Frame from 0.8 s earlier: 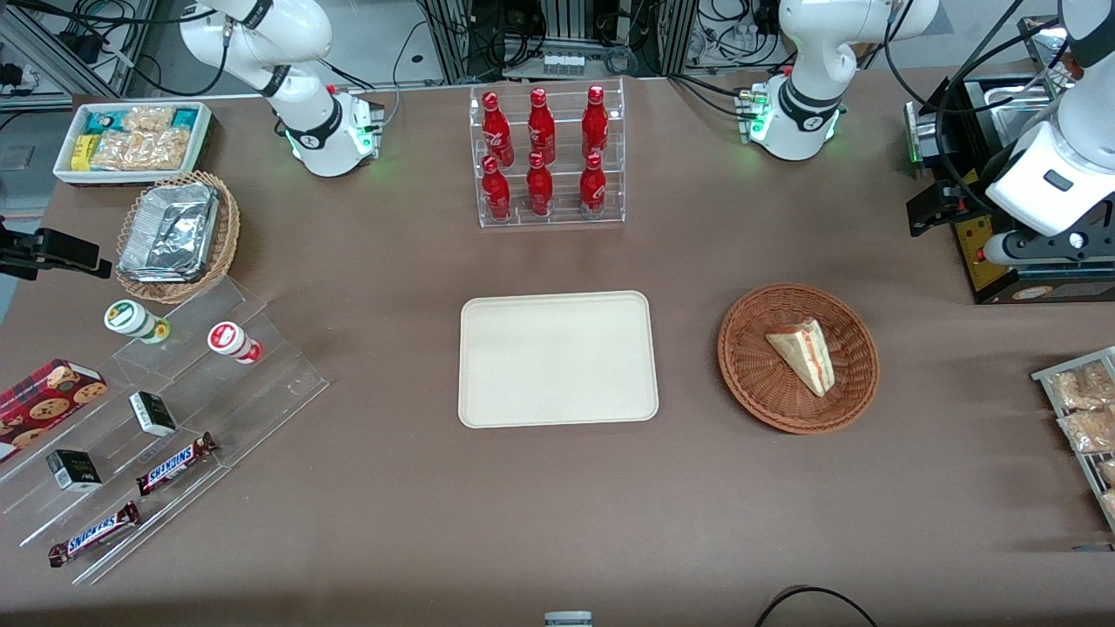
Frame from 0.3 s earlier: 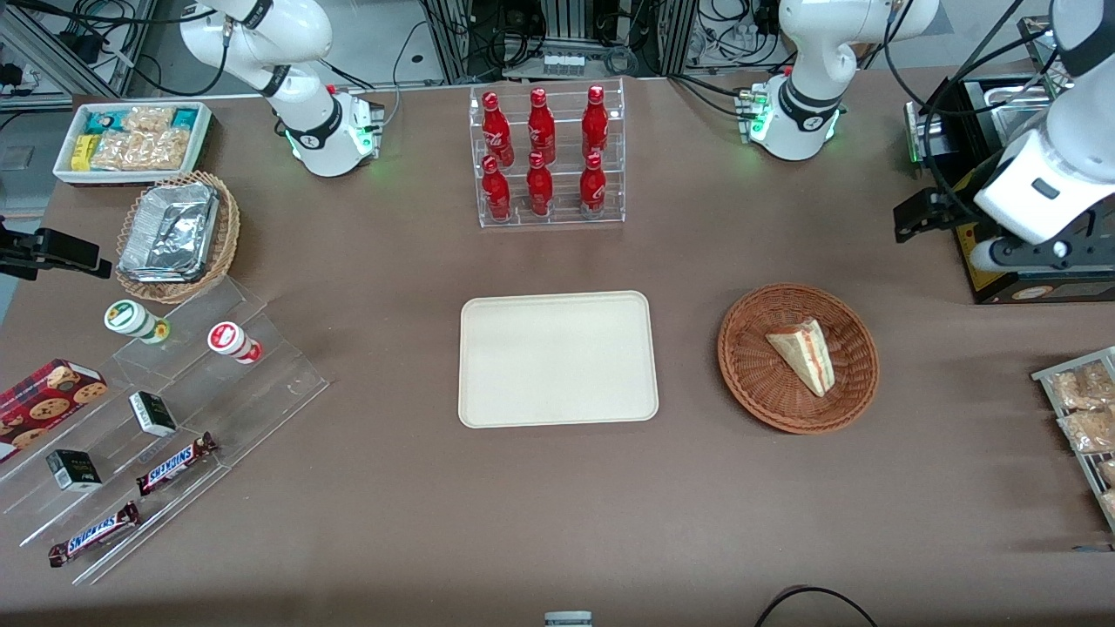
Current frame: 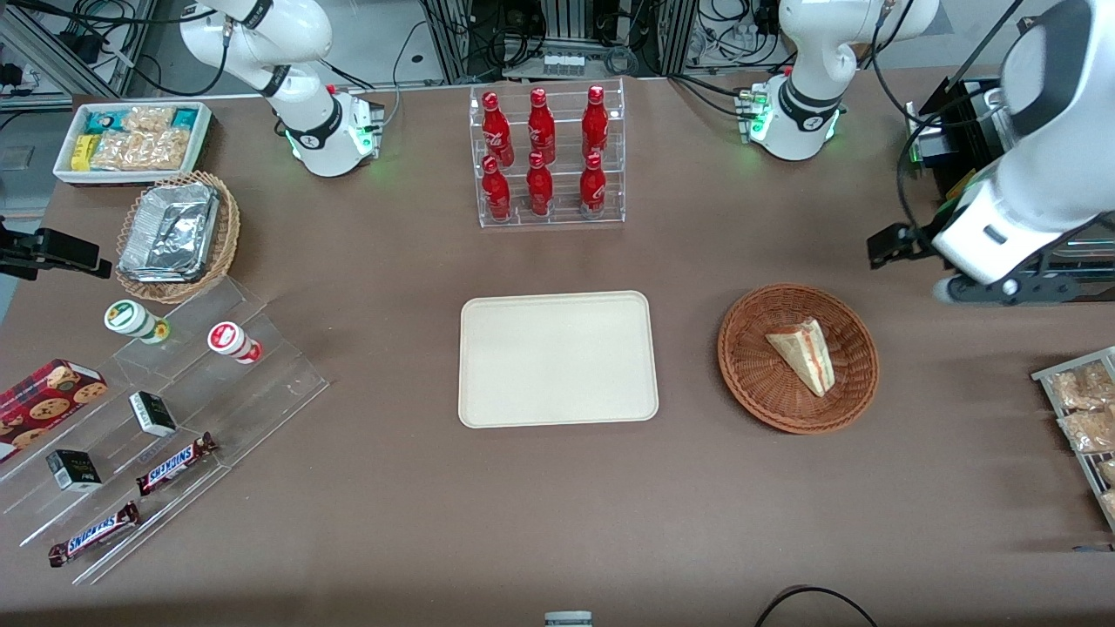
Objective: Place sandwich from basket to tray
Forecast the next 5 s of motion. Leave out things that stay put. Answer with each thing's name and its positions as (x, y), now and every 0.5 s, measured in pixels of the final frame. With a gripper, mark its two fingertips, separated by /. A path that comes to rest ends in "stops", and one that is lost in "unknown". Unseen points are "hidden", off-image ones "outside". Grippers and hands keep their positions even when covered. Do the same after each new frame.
triangular sandwich: (803, 355) (803, 355) (803, 355) (803, 355) (803, 355) (803, 355) (797, 357) (778, 361) (741, 366) (667, 366) (608, 363)
gripper: (875, 263)/(942, 262) (832, 302)/(890, 303) (814, 322)/(866, 317) (801, 342)/(841, 319) (799, 346)/(831, 316) (791, 351)/(821, 322) (794, 350)/(809, 334) (804, 352)/(811, 345) (735, 350)/(743, 346) (657, 348)/(666, 346) (593, 342)/(601, 340)

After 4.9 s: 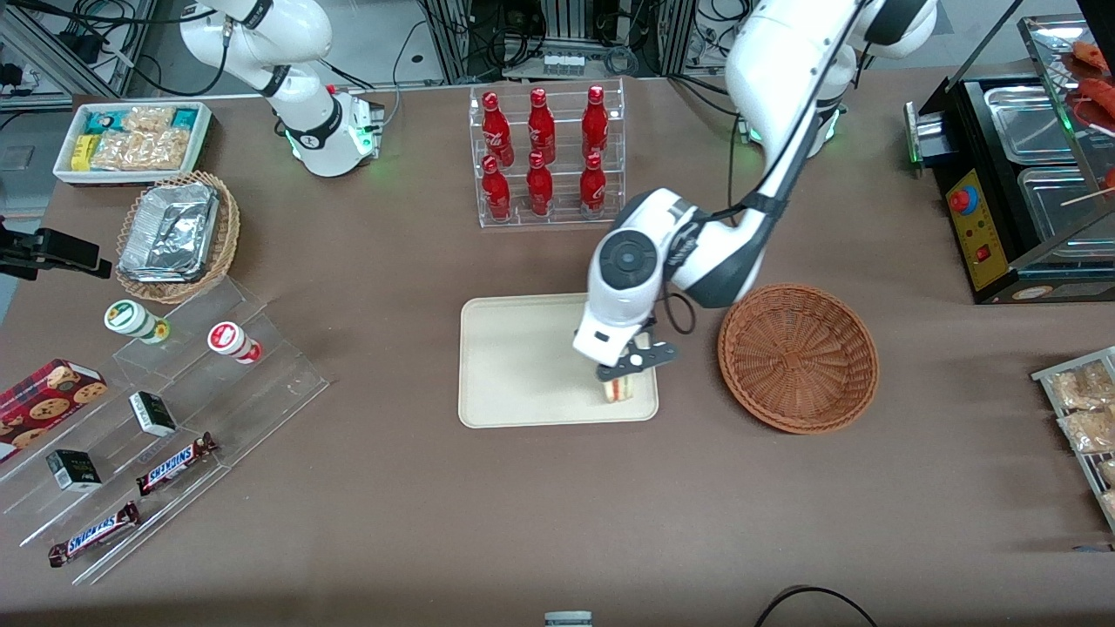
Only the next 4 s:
triangular sandwich: (615, 364) (588, 361) (560, 359) stops
gripper: (609, 343)/(617, 341) (560, 344)/(568, 341) (549, 341)/(557, 338) (549, 341)/(558, 337) (531, 347)/(566, 334) (532, 333)/(581, 314) (620, 349)/(677, 335) (744, 338)/(807, 336) (837, 300)/(904, 306)

